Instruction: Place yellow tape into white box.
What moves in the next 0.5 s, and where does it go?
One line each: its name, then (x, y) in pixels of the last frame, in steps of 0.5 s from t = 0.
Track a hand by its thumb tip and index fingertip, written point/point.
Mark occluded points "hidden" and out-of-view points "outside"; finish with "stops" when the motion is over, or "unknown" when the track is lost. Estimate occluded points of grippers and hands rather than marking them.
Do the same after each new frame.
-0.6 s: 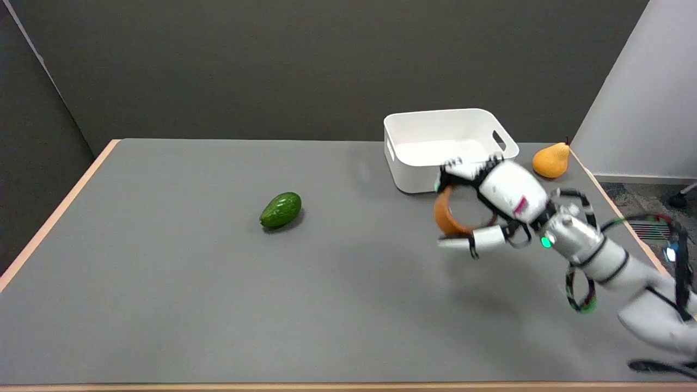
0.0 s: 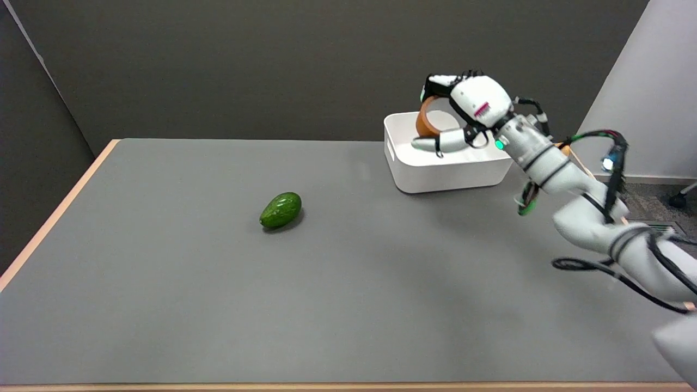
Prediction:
yellow tape roll: (440, 118) (428, 132)
five-fingered robot hand: (414, 143)/(423, 99) (412, 117)/(427, 73)

